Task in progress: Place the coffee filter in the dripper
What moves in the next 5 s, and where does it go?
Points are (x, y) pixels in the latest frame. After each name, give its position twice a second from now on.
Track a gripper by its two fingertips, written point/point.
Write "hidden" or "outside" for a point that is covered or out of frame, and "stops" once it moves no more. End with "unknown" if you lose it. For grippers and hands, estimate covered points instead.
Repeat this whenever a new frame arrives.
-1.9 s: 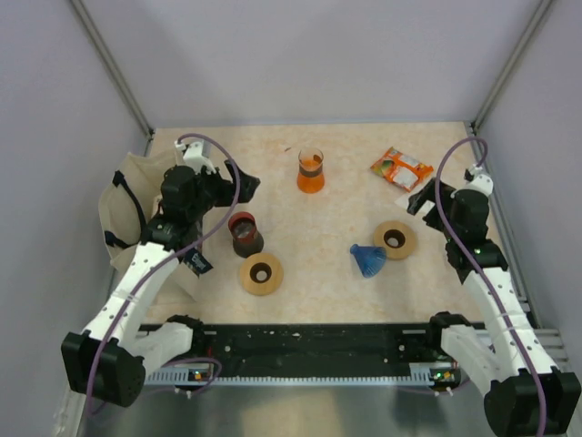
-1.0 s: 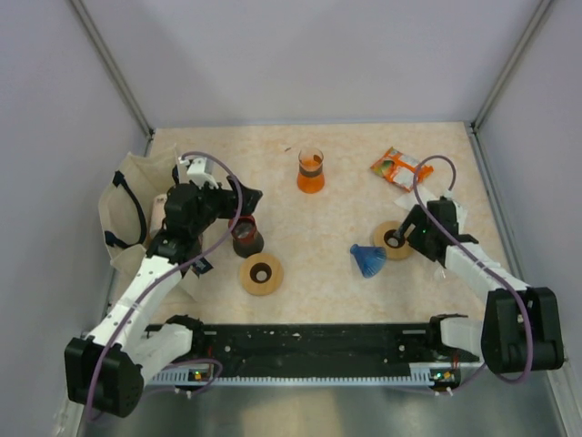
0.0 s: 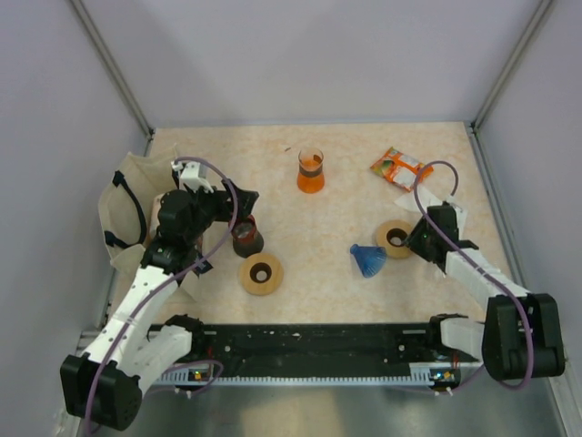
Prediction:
wooden ring holder: (397, 239) (394, 223) (358, 165) (326, 147) (309, 143) (308, 146) (309, 149) (310, 155) stops
robot's left gripper: (230, 193)/(256, 192) (231, 194)/(256, 194) (232, 197)/(258, 196) (229, 200)/(255, 197) (225, 203)/(251, 200) stops
robot's right gripper: (407, 241)/(416, 247) (404, 224)/(414, 229) (368, 166)/(378, 170) (327, 136)/(336, 140) (316, 146)/(326, 150) (316, 147)/(326, 151) (318, 150)/(328, 153) (319, 155)/(329, 158) (320, 155)/(331, 158) (316, 157)/(332, 160) (312, 140)/(342, 145)

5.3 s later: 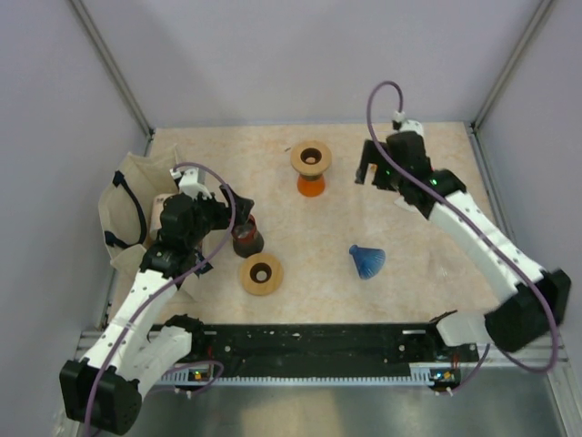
blue cone dripper: (367, 260) (367, 260) (367, 261) (366, 261) (357, 221) (343, 170) (321, 127) (311, 129) (311, 137) (310, 142) (310, 144)
robot's right gripper: (359, 173)/(392, 178) (358, 252)/(385, 254) (353, 262)/(375, 265) (355, 255)/(365, 257) (363, 251)/(363, 251) (343, 166)/(344, 165) (325, 148)/(325, 147) (319, 148)/(318, 147) (320, 150)/(319, 149) (318, 157)/(318, 156) (318, 159)/(318, 158)

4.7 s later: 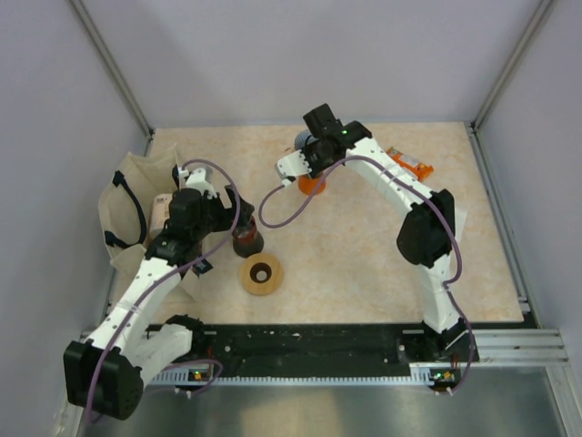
white paper coffee filter: (449, 218) (449, 218) (449, 218) (449, 218) (449, 218) (449, 218) (449, 218) (449, 218) (446, 216) (439, 213) (427, 213)
robot's left gripper: (225, 212)/(252, 207) (225, 212)/(252, 207) (225, 212)/(252, 207) (226, 212)/(253, 208) (226, 211)/(253, 207) (227, 202)/(253, 199) (234, 192)/(259, 190) stops
robot's right gripper: (318, 158)/(318, 158) (318, 158)/(317, 157) (319, 161)/(316, 155) (324, 172)/(311, 143) (329, 163)/(318, 130) (408, 111)/(451, 102) (449, 193)/(473, 214) (444, 208)/(468, 225) (445, 205)/(462, 218) (449, 207)/(453, 210) (448, 209)/(448, 209)

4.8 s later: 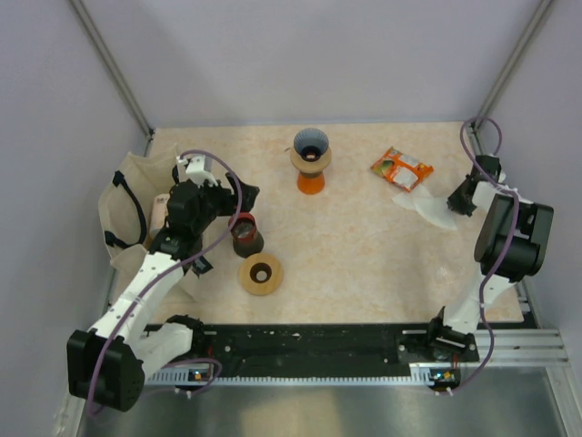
white paper coffee filter: (437, 212) (408, 214) (406, 211) (404, 207) (403, 204) (372, 211) (361, 215) (350, 219) (346, 220) (341, 220) (335, 219)
robot's left gripper: (231, 191)/(257, 188) (232, 191)/(258, 189) (231, 192)/(257, 190) (229, 193)/(255, 190) (229, 193)/(255, 190) (257, 198)/(278, 204) (309, 214)/(324, 226) (326, 208)/(339, 224) (334, 209)/(340, 217) (342, 215)/(342, 215) (329, 208)/(329, 208)
robot's right gripper: (449, 208)/(451, 209) (425, 222)/(426, 222) (406, 223)/(428, 231) (405, 226)/(412, 228) (402, 216)/(407, 217) (372, 222)/(375, 223) (353, 222)/(353, 222) (350, 229)/(350, 229) (348, 232)/(348, 232) (345, 231)/(348, 229) (345, 229)/(358, 219)

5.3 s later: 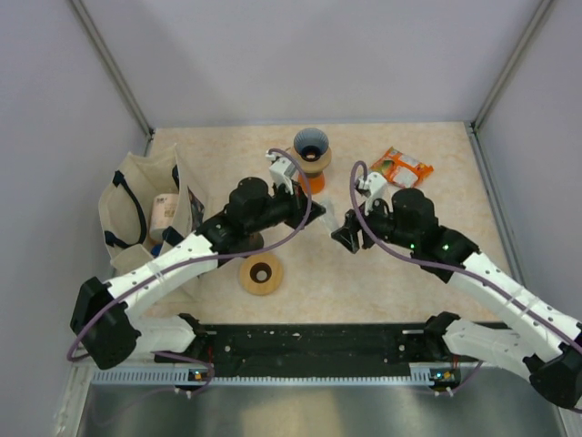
robot's left gripper: (325, 209)/(325, 209) (324, 211)/(324, 211) (327, 212)/(327, 212) (313, 208)/(338, 215) (313, 206)/(334, 214) (323, 216)/(335, 221) (328, 216)/(328, 216) (324, 217)/(324, 217) (315, 220)/(315, 220) (313, 215)/(313, 215) (316, 220)/(316, 220)
robot's right gripper: (332, 234)/(346, 221) (332, 229)/(345, 218) (333, 224)/(337, 220) (336, 222)/(336, 221) (335, 217)/(335, 217) (334, 215)/(334, 215) (332, 217)/(333, 216) (340, 213)/(341, 213) (353, 210)/(354, 210) (353, 210)/(354, 210) (330, 219)/(346, 215)

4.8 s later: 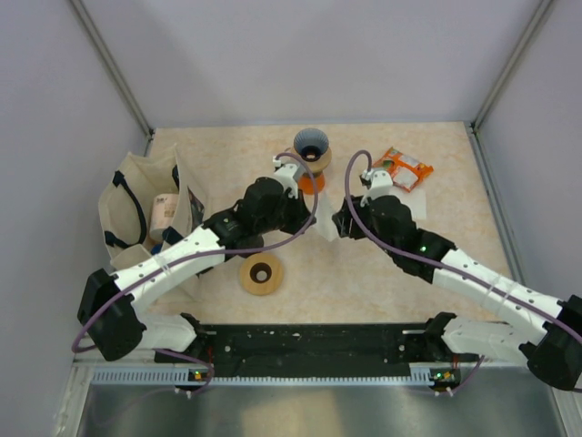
white paper coffee filter: (326, 218) (330, 218) (333, 213) (333, 219) (332, 220) (327, 220) (326, 217) (327, 162) (310, 131) (308, 137) (308, 137)
robot's left gripper: (315, 219)/(315, 219) (321, 221)/(321, 221) (319, 222)/(319, 222) (307, 218)/(314, 220) (306, 215)/(331, 223) (303, 208)/(317, 211) (298, 209)/(308, 211) (267, 185)/(300, 191) (243, 171)/(275, 168) stops
robot's right gripper: (334, 216)/(349, 213) (332, 212)/(349, 209) (343, 202)/(348, 201) (348, 206)/(350, 206) (341, 209)/(342, 209) (334, 218)/(335, 218) (338, 217)/(339, 217) (340, 160)/(341, 160) (321, 132)/(323, 132) (316, 139)/(319, 139) (312, 135)/(325, 135)

